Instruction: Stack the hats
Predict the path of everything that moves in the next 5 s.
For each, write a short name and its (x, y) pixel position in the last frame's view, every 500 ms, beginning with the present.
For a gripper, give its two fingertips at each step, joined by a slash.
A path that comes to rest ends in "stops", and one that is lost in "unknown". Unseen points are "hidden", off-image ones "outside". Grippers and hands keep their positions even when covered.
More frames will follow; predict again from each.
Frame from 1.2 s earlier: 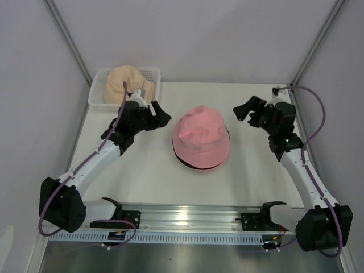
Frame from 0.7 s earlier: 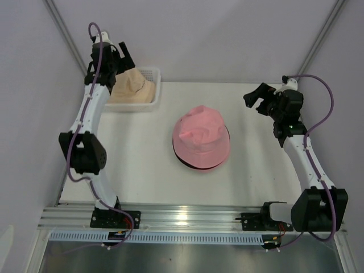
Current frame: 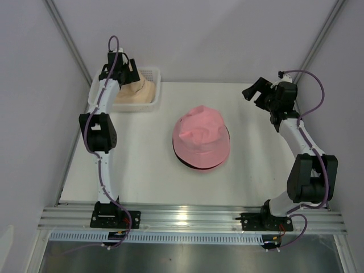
beige bucket hat: (130, 86) (131, 86) (133, 85) (154, 75) (186, 112) (204, 126) (203, 131) stops
robot's left gripper: (122, 82)/(137, 78) (132, 79)/(134, 79) (131, 74)/(131, 74) (144, 50)/(144, 50) (172, 91)/(172, 91) (201, 106)/(201, 106) (217, 122)/(217, 122) (182, 107)/(203, 116) (145, 129)/(157, 121) (159, 136)/(162, 124) (171, 137)/(171, 126)
robot's right gripper: (244, 92)/(258, 99) (243, 89)/(256, 96) (243, 87)/(255, 95) (242, 84)/(253, 91) (240, 102)/(249, 107) (244, 116)/(252, 120) (242, 125)/(249, 133) (240, 128)/(246, 137) (234, 127)/(237, 136) (232, 131)/(232, 131) (231, 132)/(231, 132)

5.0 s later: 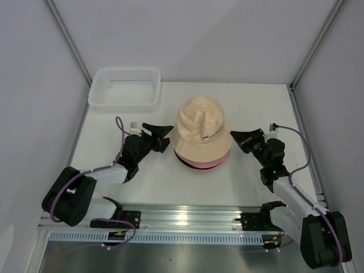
beige bucket hat: (202, 130) (202, 129) (204, 136) (205, 139) (206, 143) (208, 141) (208, 139) stops
pink bucket hat: (201, 137) (201, 137) (204, 142) (206, 142) (208, 145) (210, 143) (209, 141) stops
black hat: (201, 141) (201, 141) (203, 144) (205, 144) (207, 147) (210, 144) (209, 142) stops
robot's left gripper: (172, 137)/(172, 126) (177, 129)/(177, 129) (177, 135)/(177, 135) (178, 138)/(178, 138) (179, 145)/(179, 145) (183, 138)/(183, 138) (183, 139)/(183, 139) (172, 140)/(183, 140) (140, 120)/(159, 116) (132, 115)/(150, 108) (124, 136)/(143, 131)
robot's right gripper: (231, 132)/(231, 132) (232, 132)/(232, 132) (233, 139)/(233, 139) (234, 139)/(234, 139) (236, 137)/(236, 137) (237, 138)/(237, 138) (234, 135)/(234, 135) (230, 126)/(241, 129) (258, 100)/(275, 109) (259, 97)/(277, 106) (258, 111)/(276, 119)

